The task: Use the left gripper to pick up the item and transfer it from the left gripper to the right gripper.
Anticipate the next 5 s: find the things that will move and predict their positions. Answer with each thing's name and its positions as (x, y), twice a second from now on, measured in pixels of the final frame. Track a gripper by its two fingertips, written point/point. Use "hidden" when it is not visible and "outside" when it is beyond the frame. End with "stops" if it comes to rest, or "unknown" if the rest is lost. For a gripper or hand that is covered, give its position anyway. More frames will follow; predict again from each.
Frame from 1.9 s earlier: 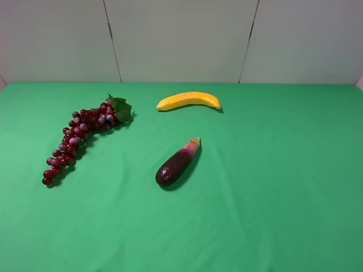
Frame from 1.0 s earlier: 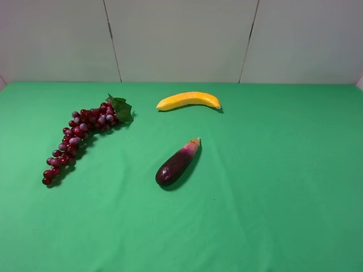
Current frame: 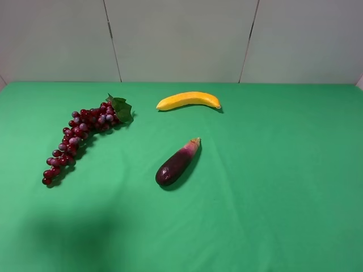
bunch of red grapes: (85, 131) (85, 131) (85, 131) (85, 131) (87, 131) (87, 126) (73, 113) (48, 93) (62, 34) (104, 35) (155, 55)
left gripper: outside (1, 138)/(38, 145) (33, 151)/(77, 159) (48, 158)/(87, 165) (61, 159)/(73, 161) (60, 147)/(71, 149) (50, 113)/(61, 115) (33, 63)/(44, 65) outside outside (152, 10)/(164, 15)

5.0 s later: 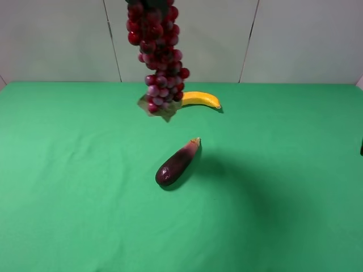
bunch of red grapes: (159, 57) (181, 66) (180, 58) (185, 57) (190, 55) (194, 54) (193, 60) (191, 64) (189, 70) (186, 88) (186, 94)
left gripper: (152, 10)/(164, 15) (175, 20)/(190, 27) (177, 20)/(192, 28) (183, 22)/(197, 29) (188, 23)/(201, 30) (192, 24)/(205, 31) (189, 25)/(202, 32) (188, 27)/(200, 34) (183, 28)/(199, 38) (151, 10)/(188, 34) outside
right gripper: (361, 151)/(362, 125) (323, 129)/(362, 101) (269, 121)/(311, 95) (243, 115)/(281, 89) (217, 108)/(250, 83) (191, 105)/(221, 79) (165, 109)/(197, 84) (171, 93)/(188, 86) (173, 94)/(187, 87) (173, 101)/(187, 95) (172, 104)/(187, 97)

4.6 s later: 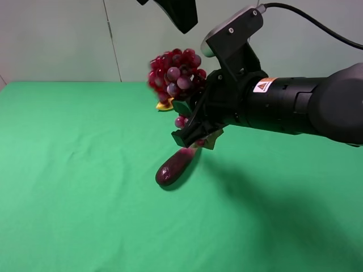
bunch of red grapes: (185, 92) (187, 94) (188, 96) (188, 97) (189, 97) (190, 97) (190, 99) (191, 99) (204, 90) (259, 98) (293, 120)
right gripper: (172, 104)/(187, 97) (172, 104)/(187, 97) (172, 104)/(187, 97) (172, 104)/(187, 97) (172, 103)/(187, 97) (172, 103)/(187, 97) (172, 105)/(187, 99) (174, 104)/(188, 98) (188, 95)/(201, 90) (244, 96)/(256, 92) (274, 116)/(286, 112)

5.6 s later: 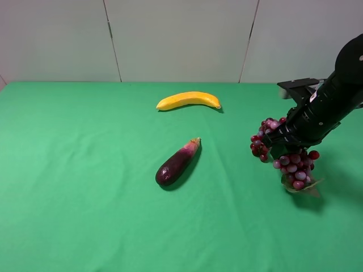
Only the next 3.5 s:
bunch of red grapes: (286, 154) (283, 163) (280, 165) (276, 166) stops
right gripper: (272, 153)/(285, 151) (268, 159)/(300, 151) (277, 147)/(316, 139) (287, 136)/(332, 127) (316, 120)/(353, 112) outside outside outside

